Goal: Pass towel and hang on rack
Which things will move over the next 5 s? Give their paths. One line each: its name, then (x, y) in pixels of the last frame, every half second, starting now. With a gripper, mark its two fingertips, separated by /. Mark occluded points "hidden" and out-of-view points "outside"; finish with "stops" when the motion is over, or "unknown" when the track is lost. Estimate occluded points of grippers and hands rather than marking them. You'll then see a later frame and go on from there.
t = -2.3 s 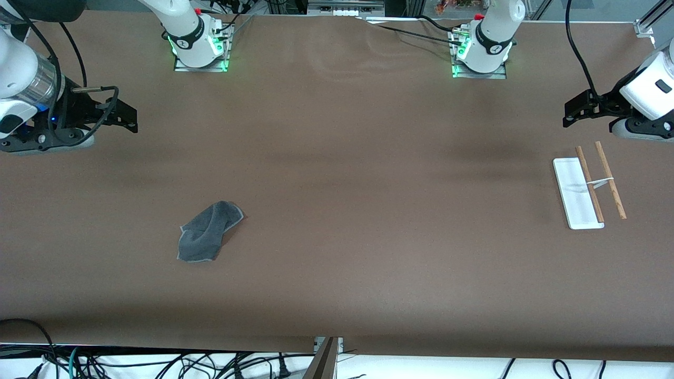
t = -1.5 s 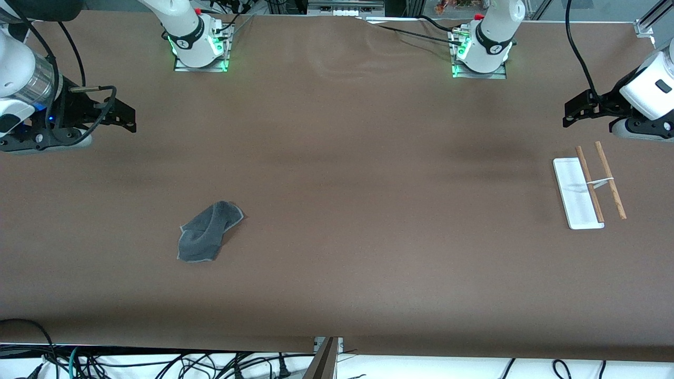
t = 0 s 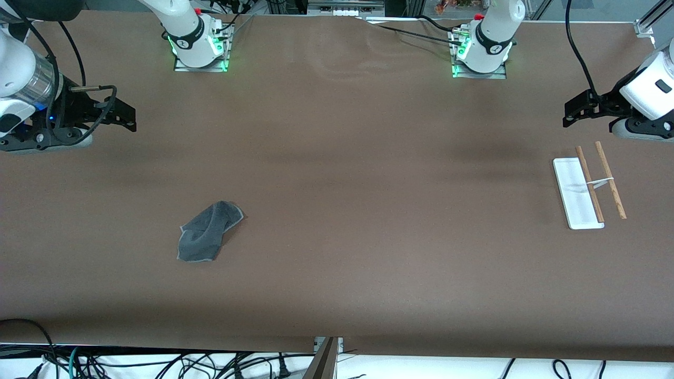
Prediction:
robot's right gripper: (91, 133)/(133, 128) (91, 132)/(133, 128) (91, 132)/(133, 128) (91, 132)/(133, 128) (129, 155)/(167, 153) (195, 201)/(228, 202) (228, 210)/(256, 213) (236, 217)/(261, 220) (237, 214)/(257, 216) (229, 216)/(248, 218) (233, 216)/(249, 218)

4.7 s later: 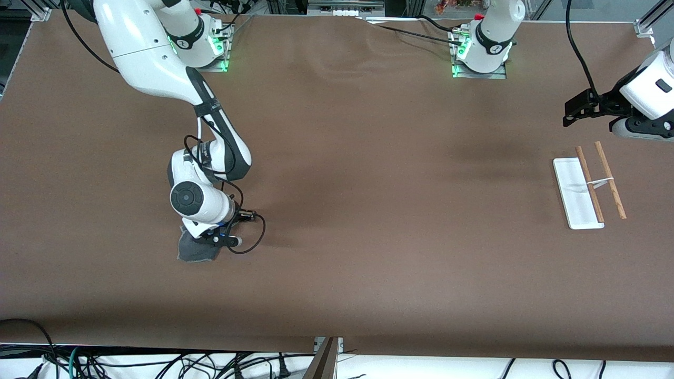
grey and pink towel: (209, 231) (209, 231) (209, 232) (217, 229) (242, 208) (286, 168) (337, 144) (362, 136) stops
robot's left gripper: (565, 122)/(608, 127) (565, 122)/(608, 127) (565, 122)/(608, 127) (565, 122)/(608, 127) (560, 122)/(602, 127) (532, 122)/(572, 131) (491, 113)/(518, 135) (455, 121)/(465, 151) (401, 111)/(408, 146) (392, 118)/(394, 156) (388, 132)/(385, 171)
robot's right gripper: (231, 216)/(249, 218) (236, 216)/(247, 217) (241, 216)/(242, 216) (242, 213)/(242, 213) (243, 183)/(243, 183) (288, 137)/(288, 137) (343, 109)/(343, 110) (370, 101)/(371, 102) stops

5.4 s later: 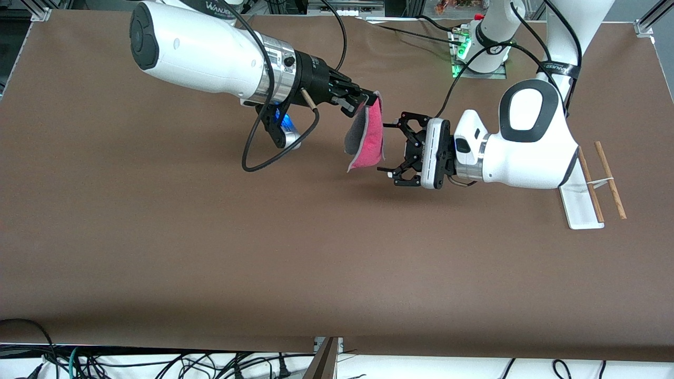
grey and pink towel: (365, 135) (366, 134) (366, 134) (365, 133) (366, 135) (372, 150) (389, 159) (449, 164) (529, 170) (602, 175) (620, 174)
robot's left gripper: (383, 127)/(379, 166) (389, 129)/(382, 166) (388, 125)/(382, 157) (380, 137)/(379, 142) (380, 139)/(380, 140) (381, 140)/(381, 141) (388, 140)/(388, 141) (452, 143)/(452, 144) (557, 157)/(557, 158) (617, 160)/(617, 161) (654, 160)/(653, 161)
robot's right gripper: (373, 99)/(373, 99) (373, 99)/(373, 100) (373, 99)/(373, 100) (372, 99)/(373, 100) (372, 100)/(373, 100) (359, 94)/(375, 113) (309, 116)/(323, 151) (234, 138)/(247, 165) (189, 149)/(215, 161) (119, 146)/(153, 148) (109, 142)/(145, 144)

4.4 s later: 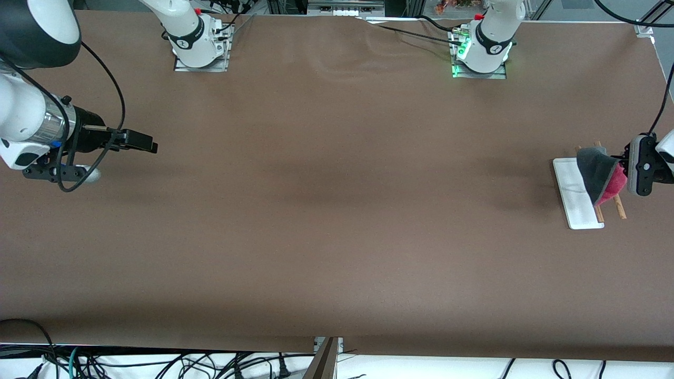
grey and pink towel: (600, 175) (618, 174) (635, 176) (618, 181) (601, 185) (592, 184) (587, 182) stops
robot's left gripper: (614, 158)/(614, 159) (650, 161)/(649, 162) (669, 159)/(668, 159) (669, 163)/(668, 164) (631, 175)/(630, 176) (635, 166)/(624, 184) (643, 161)/(626, 191) (633, 158)/(634, 194) (574, 168)/(588, 201) (543, 159)/(582, 175) (541, 135)/(582, 135)
robot's right gripper: (122, 147)/(156, 149) (109, 143)/(146, 144) (108, 141)/(145, 142) (108, 141)/(145, 143) (94, 130)/(134, 131) (85, 120)/(125, 121) stops

